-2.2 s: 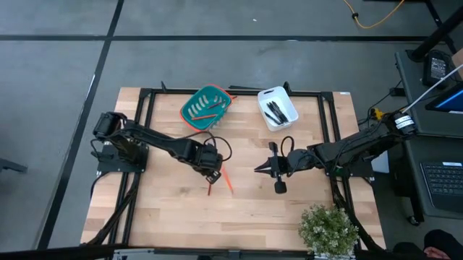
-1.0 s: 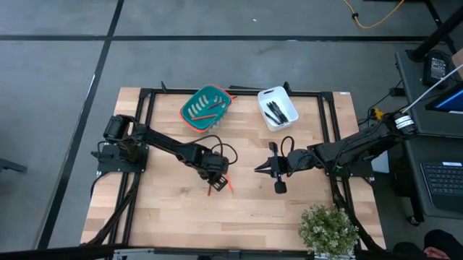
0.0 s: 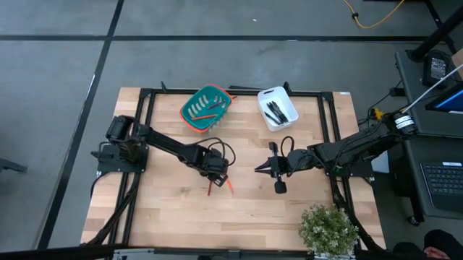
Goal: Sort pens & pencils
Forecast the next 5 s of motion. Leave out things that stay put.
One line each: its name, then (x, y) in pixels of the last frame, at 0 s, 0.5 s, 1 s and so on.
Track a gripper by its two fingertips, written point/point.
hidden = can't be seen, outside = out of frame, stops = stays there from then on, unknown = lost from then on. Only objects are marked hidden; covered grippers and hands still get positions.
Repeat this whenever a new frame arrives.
red pencil: (211, 176) (212, 177) (212, 177) (212, 177) (212, 176) (211, 176) (211, 175) (209, 174) (209, 173) (212, 167) (212, 154)
robot's left gripper: (211, 172)/(215, 175) (209, 176)/(212, 179) (208, 179)/(212, 182) (207, 177)/(211, 180) (208, 176)/(210, 178) (208, 177)/(209, 178) (210, 177)/(210, 178) (211, 175)/(211, 176) (211, 175)/(212, 175) (214, 166)/(214, 166) (215, 151)/(215, 152)

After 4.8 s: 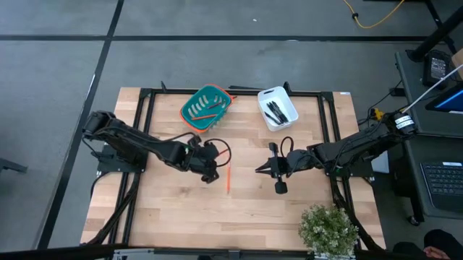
red pencil: (212, 159) (211, 147) (210, 133) (208, 117) (207, 105) (206, 104) (203, 105) (203, 106) (205, 110) stops
robot's left gripper: (215, 156)/(215, 157) (214, 146)/(215, 147) (213, 132)/(213, 132) (207, 114)/(207, 115) (204, 104)/(205, 105) (207, 105)/(208, 105) (203, 106)/(203, 107) (203, 106)/(204, 107) (204, 111)/(204, 111) (206, 110)/(206, 110) (207, 116)/(208, 117)

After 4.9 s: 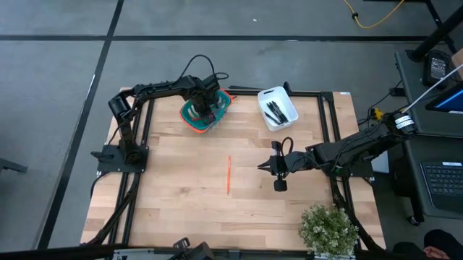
robot's left gripper: (207, 115)/(208, 116) (206, 117)/(206, 119) (206, 117)/(207, 119) (213, 116)/(214, 117) (215, 149)/(215, 150) (210, 168)/(210, 169) (208, 180)/(208, 181) (204, 181)/(204, 182) stops
robot's right gripper: (258, 169)/(258, 168) (259, 169)/(259, 168) (259, 169)/(259, 168) (260, 170)/(260, 168) (261, 178)/(261, 177) (255, 184)/(254, 182) (239, 183)/(239, 183) (234, 179)/(234, 179) (230, 177)/(230, 177) (229, 175)/(229, 175) (232, 178)/(232, 178)

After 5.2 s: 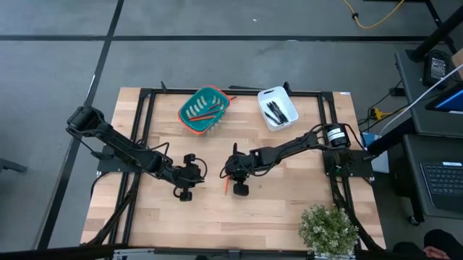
orange mechanical pencil: (228, 176) (223, 175) (217, 175) (214, 171) (211, 168) stops
robot's left gripper: (205, 180)/(204, 182) (205, 180)/(204, 182) (204, 180)/(204, 182) (204, 180)/(204, 181) (205, 180)/(204, 181) (205, 180)/(205, 181) (210, 166)/(210, 168) (215, 153)/(216, 157) (216, 157)/(218, 161) (213, 157)/(215, 161) (211, 164)/(214, 168)
robot's right gripper: (230, 181)/(230, 181) (219, 178)/(219, 178) (219, 181)/(219, 181) (217, 181)/(217, 181) (210, 172)/(210, 172) (210, 180)/(210, 180) (229, 170)/(229, 169) (246, 167)/(245, 166) stops

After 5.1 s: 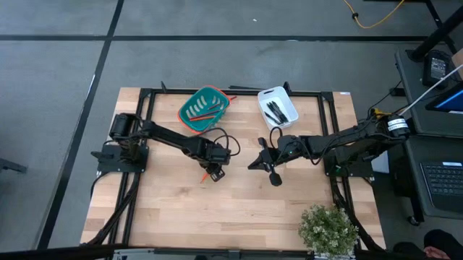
orange mechanical pencil: (211, 168) (211, 168) (211, 168) (211, 168) (211, 168) (211, 166) (211, 166) (212, 165) (213, 164) (215, 160) (210, 151)
robot's left gripper: (211, 164)/(214, 168) (211, 165)/(214, 169) (210, 166)/(213, 170) (210, 167)/(213, 170) (209, 167)/(212, 170) (210, 169)/(210, 169) (210, 168)/(210, 169) (213, 167)/(213, 167) (213, 167)/(213, 167) (213, 165)/(214, 165) (212, 149)/(212, 150)

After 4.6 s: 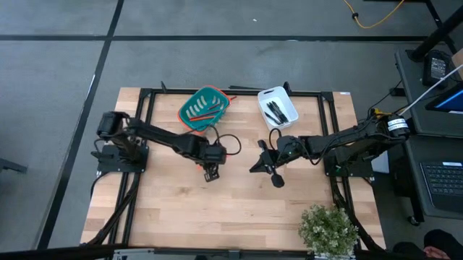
orange mechanical pencil: (215, 160) (209, 149) (207, 141) (208, 138) (205, 140) stops
robot's left gripper: (213, 162)/(213, 163) (211, 146)/(211, 146) (209, 138)/(209, 138) (206, 124)/(206, 124) (209, 128)/(209, 129) (214, 141)/(216, 144) (212, 146)/(213, 150) (210, 145)/(211, 148) (210, 148)/(211, 152) (207, 153)/(207, 155) (194, 147)/(194, 147)

